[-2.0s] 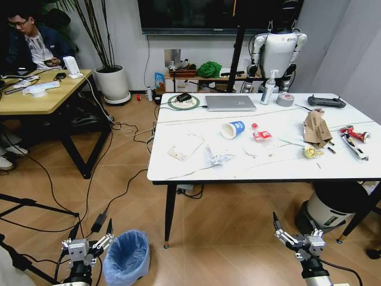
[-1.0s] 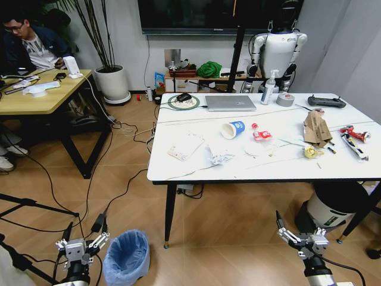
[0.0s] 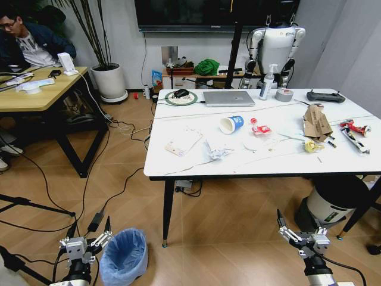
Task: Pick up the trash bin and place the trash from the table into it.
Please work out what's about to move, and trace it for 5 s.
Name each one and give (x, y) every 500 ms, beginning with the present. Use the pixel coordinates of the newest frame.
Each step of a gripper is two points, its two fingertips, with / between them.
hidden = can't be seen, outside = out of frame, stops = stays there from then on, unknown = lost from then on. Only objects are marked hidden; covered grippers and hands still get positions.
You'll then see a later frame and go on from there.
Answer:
trash bin with blue liner: (124, 257) (121, 257) (118, 257) (116, 257) (116, 256) (115, 254) (114, 253) (112, 252) (111, 251) (109, 250) (107, 249)
crumpled white paper: (218, 150) (217, 146) (214, 142) (212, 138) (212, 135) (213, 130) (213, 125) (214, 120) (214, 115) (215, 110) (216, 103)
robot's left gripper: (79, 222)/(108, 218) (79, 222)/(108, 218) (79, 223)/(107, 218) (80, 225)/(109, 220) (81, 224)/(109, 219) (81, 225)/(109, 220) (79, 227)/(107, 222) (79, 229)/(107, 224) (80, 228)/(108, 223) (80, 231)/(108, 226) (80, 232)/(108, 226)
robot's right gripper: (307, 212)/(281, 212) (307, 212)/(281, 212) (307, 212)/(281, 213) (307, 212)/(281, 212) (308, 211)/(282, 211) (308, 211)/(282, 211) (303, 212)/(278, 212) (300, 214)/(275, 214) (301, 213)/(276, 214) (297, 213)/(272, 214) (293, 213)/(268, 214)

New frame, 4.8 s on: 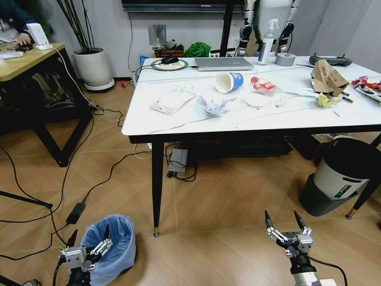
trash bin with blue liner: (108, 249) (105, 248) (104, 247) (102, 246) (102, 246) (102, 246) (102, 246) (102, 246) (103, 247) (106, 251) (115, 254)
crumpled white paper: (215, 106) (216, 99) (216, 95) (216, 91) stops
robot's left gripper: (79, 232)/(107, 226) (81, 234)/(109, 229) (79, 235)/(107, 230) (62, 239)/(91, 231) (62, 252)/(89, 241) (56, 259)/(83, 247) (63, 250)/(87, 239) (68, 252)/(90, 241) (75, 253)/(84, 248) (80, 254)/(80, 254) (92, 248)/(92, 248)
robot's right gripper: (293, 212)/(268, 213) (294, 216)/(269, 217) (293, 217)/(268, 217) (281, 222)/(258, 222) (275, 233)/(252, 233) (275, 235)/(251, 236) (273, 240)/(250, 240) (274, 239)/(251, 240) (274, 238)/(251, 238) (275, 236)/(252, 237) (278, 235)/(254, 236)

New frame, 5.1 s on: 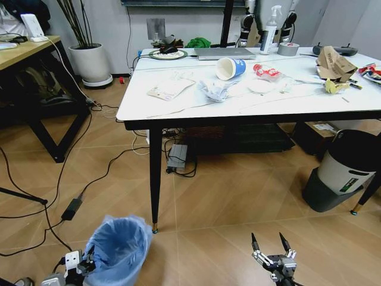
trash bin with blue liner: (118, 254) (143, 250) (159, 246) (158, 244) (157, 241) (159, 241) (161, 241) stops
crumpled white paper: (216, 90) (216, 90) (216, 90) (216, 90) (216, 90) (216, 94) (216, 97) (216, 101) (215, 107) (214, 113) (214, 119)
robot's left gripper: (93, 247)/(93, 247) (116, 236)/(116, 236) (138, 234)/(138, 234) (134, 236)/(134, 236) (129, 229)/(129, 229) (126, 228)/(126, 228) (133, 232)/(134, 232) stops
robot's right gripper: (278, 234)/(255, 236) (284, 232)/(259, 235) (288, 234)/(263, 237) (291, 237)/(265, 240) (288, 237)/(263, 241) (300, 227)/(274, 231) (309, 217)/(282, 221) (310, 215)/(282, 219) (309, 214)/(282, 218) (312, 212)/(284, 216) (313, 210)/(284, 215)

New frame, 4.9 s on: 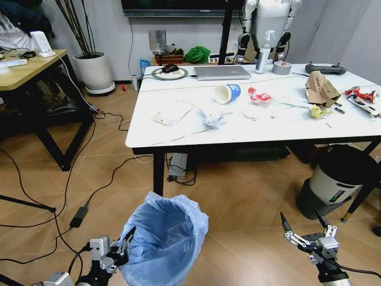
trash bin with blue liner: (163, 241) (163, 244) (163, 247) (162, 250) (160, 251) (159, 247) (159, 246) (160, 247) (161, 250) (159, 249) (159, 244)
crumpled white paper: (214, 118) (213, 123) (213, 128) (212, 133) (212, 137) (211, 141) (210, 146) (210, 150) (209, 154) (208, 157) (208, 159)
robot's left gripper: (134, 229)/(134, 229) (134, 229)/(134, 229) (135, 232)/(135, 232) (133, 251)/(133, 251) (131, 243)/(131, 243) (131, 237)/(131, 237) (131, 237)/(131, 237) (131, 237)/(131, 237) (132, 241)/(132, 241) (131, 240)/(131, 240) (124, 232)/(124, 232)
robot's right gripper: (312, 210)/(284, 215) (320, 208)/(291, 214) (320, 208)/(291, 214) (318, 211)/(290, 217) stops

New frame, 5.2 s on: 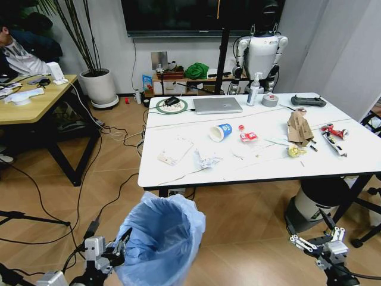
trash bin with blue liner: (160, 241) (158, 245) (156, 246) (159, 254) (154, 254) (153, 252) (151, 250) (151, 250) (149, 248) stops
robot's left gripper: (130, 230)/(131, 230) (129, 236)/(129, 236) (126, 235)/(126, 235) (128, 246)/(128, 246) (123, 247)/(123, 247) (121, 247)/(121, 247) (120, 244)/(120, 244) (119, 243)/(119, 243) stops
robot's right gripper: (317, 211)/(288, 218) (306, 184)/(280, 194) (303, 190)/(277, 199) (275, 164)/(255, 176) (235, 150)/(218, 161) (226, 152)/(210, 163) (224, 145)/(210, 162) (223, 149)/(211, 166) (215, 149)/(203, 166) (213, 150)/(201, 166) (209, 152)/(203, 160)

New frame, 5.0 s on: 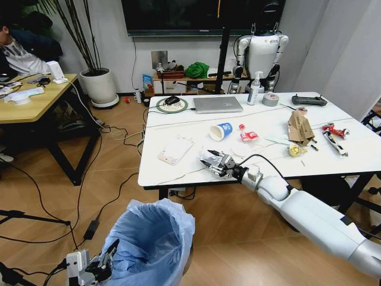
trash bin with blue liner: (148, 248) (148, 248) (150, 247) (154, 243) (160, 243) (164, 243) (166, 245) (162, 244) (161, 242) (161, 239) (161, 238)
crumpled white paper: (210, 157) (211, 157) (214, 149) (222, 141) (209, 144) (175, 163) (144, 186) (144, 205) (148, 214) (150, 222) (154, 248)
robot's left gripper: (117, 242)/(117, 242) (117, 242)/(117, 242) (118, 241)/(119, 241) (124, 236)/(124, 236) (133, 231)/(133, 231) (137, 233)/(137, 233) (138, 240)/(138, 240) (133, 243)/(133, 242) (130, 240)/(130, 239) (131, 236)/(131, 236) (132, 236)/(132, 236)
robot's right gripper: (209, 152)/(203, 160) (205, 157)/(205, 157) (207, 149)/(207, 149) (220, 142)/(220, 142) (211, 145)/(211, 145) (171, 169)/(171, 169) (138, 191)/(138, 191) (141, 218)/(141, 219) (153, 222)/(153, 222) (148, 229)/(148, 229) (144, 218)/(147, 237)

